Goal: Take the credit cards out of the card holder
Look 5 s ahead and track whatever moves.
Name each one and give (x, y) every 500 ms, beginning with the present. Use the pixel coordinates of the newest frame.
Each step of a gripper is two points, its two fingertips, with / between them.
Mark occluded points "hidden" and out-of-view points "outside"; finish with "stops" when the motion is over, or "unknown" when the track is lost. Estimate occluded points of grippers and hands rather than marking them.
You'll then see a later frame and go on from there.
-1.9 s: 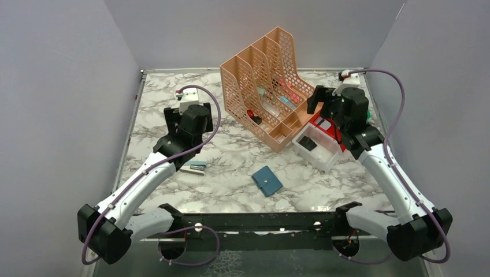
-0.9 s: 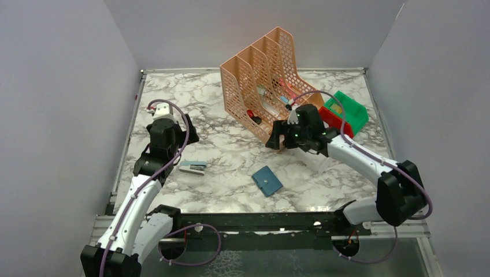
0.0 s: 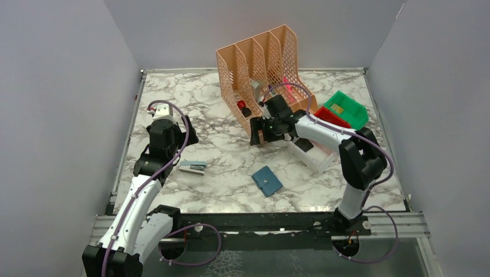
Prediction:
peach mesh desk organizer: (263, 83) (260, 77) stops
white plastic bin: (313, 149) (313, 149) (313, 149) (313, 149) (313, 149) (313, 149) (313, 149) (313, 149) (303, 151) (279, 153) (253, 151)
red plastic bin: (330, 129) (330, 129) (330, 129) (330, 129) (330, 129) (330, 129) (330, 129) (330, 129) (323, 132) (302, 137) (280, 141)
green plastic bin: (346, 112) (346, 112) (346, 112) (346, 112) (346, 112) (346, 112) (346, 112) (346, 112) (342, 115) (325, 123) (307, 131)
light blue stapler: (193, 168) (193, 168) (193, 168) (193, 168) (185, 169) stops
robot's left gripper: (171, 135)/(193, 129) (171, 136)/(193, 130) (171, 136)/(194, 130) (160, 137)/(182, 128) (136, 141)/(157, 125) (137, 142)/(157, 126) (147, 140)/(168, 127) (151, 139)/(172, 127) stops
robot's right gripper: (251, 144)/(267, 141) (239, 130)/(255, 128) (235, 124)/(251, 121) (214, 156)/(227, 151) (189, 180)/(199, 175) (202, 169)/(219, 160) (285, 133)/(308, 133) (281, 150)/(302, 148) (269, 149)/(286, 145) (244, 150)/(261, 145) (219, 148)/(235, 143)

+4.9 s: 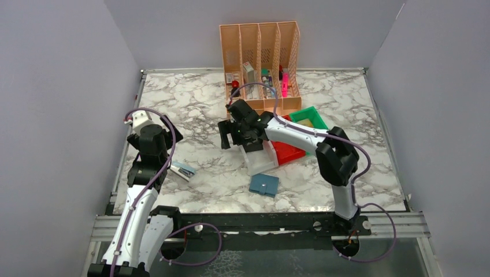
white plastic bin: (257, 152) (235, 147) (232, 145) (231, 144) (230, 143) (228, 142) stops
red plastic bin: (284, 141) (264, 141) (261, 140) (260, 140) (259, 139) stops
green plastic bin: (310, 130) (292, 134) (289, 135) (289, 135) stops
robot's left gripper: (151, 139)/(172, 127) (152, 139)/(173, 127) (152, 139)/(173, 127) (153, 139)/(174, 127) (154, 139)/(175, 127) (154, 139)/(175, 127) (154, 139)/(175, 127) (155, 139)/(176, 127) (173, 138)/(194, 131) (205, 156)/(220, 152) (224, 179)/(237, 179)
robot's right gripper: (222, 148)/(239, 144) (202, 142)/(218, 137) (205, 142)/(221, 136) (235, 151)/(243, 147) (223, 154)/(230, 152) (222, 149)/(229, 147) (218, 142)/(226, 140) (223, 144)/(234, 140) (248, 161)/(264, 156) (260, 183)/(274, 178) (264, 190)/(273, 189)

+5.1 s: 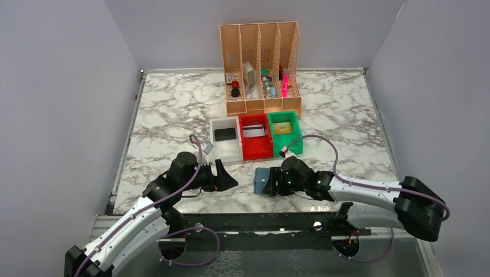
robot's left gripper: (225, 182)/(238, 182) (233, 189)/(246, 191) (231, 178)/(247, 182) (241, 172)/(256, 179) (254, 171)/(266, 179) (255, 172)/(265, 180) (260, 172)/(261, 173) (259, 182)/(260, 183) (260, 177)/(270, 183) (260, 182)/(270, 188) (265, 184)/(265, 184)
robot's right gripper: (263, 192)/(273, 191) (258, 202)/(267, 200) (267, 186)/(283, 188) (261, 179)/(273, 182) (276, 178)/(287, 182) (284, 179)/(295, 184) (279, 178)/(291, 183) (273, 175)/(284, 180) (271, 178)/(276, 180) stops

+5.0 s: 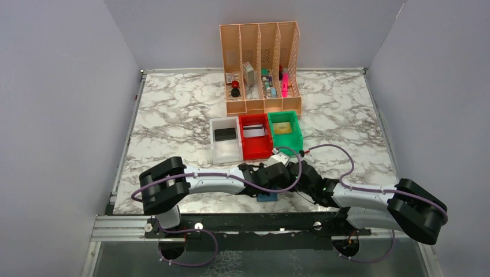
blue card holder: (267, 187) (265, 188) (265, 188) (263, 188) (261, 187) (260, 187) (260, 186) (261, 185) (260, 187) (257, 188) (255, 187)
robot's left gripper: (265, 184)/(265, 184) (255, 184)/(255, 184) (241, 185)/(249, 188) (247, 186)/(247, 186) (250, 181)/(250, 181) (253, 181)/(253, 181) (253, 181)/(253, 181) (253, 181)/(253, 181) (236, 186)/(236, 186) (234, 187)/(234, 187) (242, 183)/(242, 183)
robot's right gripper: (273, 180)/(275, 181) (271, 181)/(277, 182) (264, 183)/(271, 183) (262, 185)/(269, 184) (258, 184)/(267, 181) (260, 182)/(268, 180) (266, 181)/(274, 179) (264, 184)/(271, 182) (273, 187)/(281, 186) (271, 183)/(282, 182) (259, 177)/(269, 174)

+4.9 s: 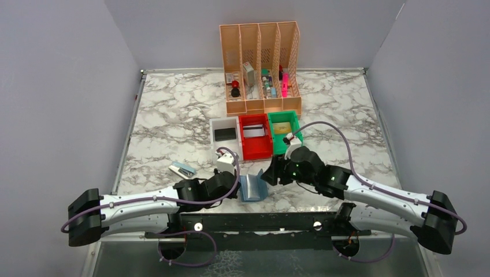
robot's left gripper: (240, 184)/(240, 184) (244, 183)/(244, 183) (245, 183)/(245, 183) (245, 183)/(245, 183) (241, 183)/(241, 183) (230, 188)/(230, 188) (232, 187)/(232, 187) (227, 177)/(239, 179) (240, 177)/(250, 180) (246, 189)/(253, 192) (260, 190)/(262, 191)
robot's right gripper: (262, 176)/(272, 174) (253, 182)/(263, 178) (249, 180)/(260, 177) (257, 178)/(267, 175) (271, 183)/(278, 182) (268, 184)/(274, 184) (264, 187)/(272, 185) (265, 185)/(271, 184) (265, 185)/(271, 184) (268, 187)/(273, 186) (271, 189)/(275, 188)

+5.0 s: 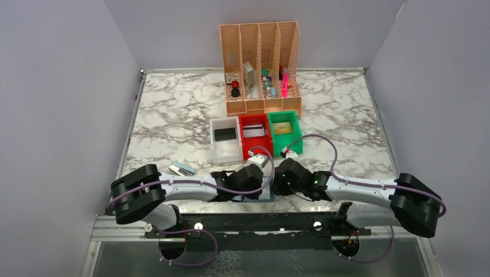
robot's left gripper: (260, 190)/(262, 191) (262, 191)/(262, 191) (258, 190)/(258, 190) (240, 191)/(244, 193) (240, 192)/(243, 193) (241, 192)/(242, 192) (241, 191)/(242, 191) (241, 191)/(242, 191) (242, 184)/(252, 186) (245, 189)/(249, 190) (248, 190)/(248, 190)
robot's right gripper: (271, 189)/(275, 188) (266, 182)/(269, 182) (264, 184)/(266, 184) (260, 187)/(263, 186) (253, 189)/(257, 189) (253, 189)/(254, 189) (257, 189)/(257, 189) stops

